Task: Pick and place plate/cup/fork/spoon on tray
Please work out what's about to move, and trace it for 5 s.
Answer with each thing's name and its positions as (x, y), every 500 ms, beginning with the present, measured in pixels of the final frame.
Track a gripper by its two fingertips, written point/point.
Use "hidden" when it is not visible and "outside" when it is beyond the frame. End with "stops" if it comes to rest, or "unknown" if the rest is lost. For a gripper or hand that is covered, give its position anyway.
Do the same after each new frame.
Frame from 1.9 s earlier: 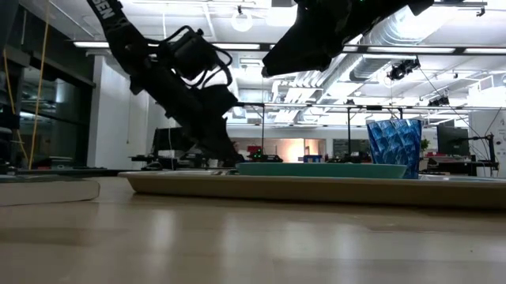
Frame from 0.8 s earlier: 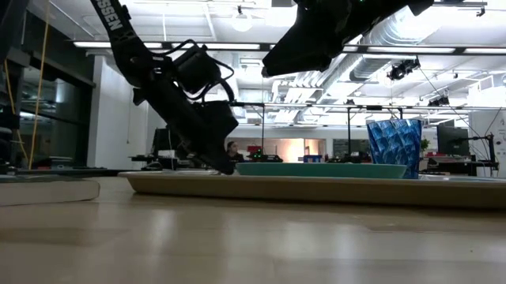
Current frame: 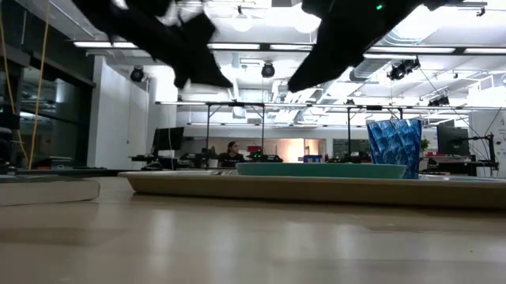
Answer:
robot's left gripper: (234, 95)/(234, 95) (187, 41)/(187, 41) outside (172, 10)/(172, 10) (172, 11)/(172, 11) (172, 15)/(172, 15) (125, 17)/(125, 17) (122, 57)/(122, 57) stops
robot's right gripper: (288, 85)/(288, 90) (330, 54)/(331, 61) (330, 38)/(328, 53) (330, 39)/(328, 53) (330, 39)/(328, 53) (330, 40)/(328, 53) (331, 47)/(329, 60) (332, 47)/(329, 61) (342, 35)/(339, 48) (383, 49)/(383, 49) (394, 66)/(394, 66)

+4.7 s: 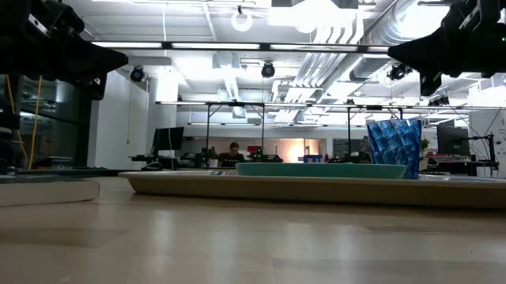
robot's right gripper: (387, 51)/(387, 51) (395, 68)/(395, 68) (397, 67)/(397, 67) (394, 91)/(394, 91) (395, 86)/(395, 86) (393, 61)/(393, 61) (394, 69)/(394, 69) stops

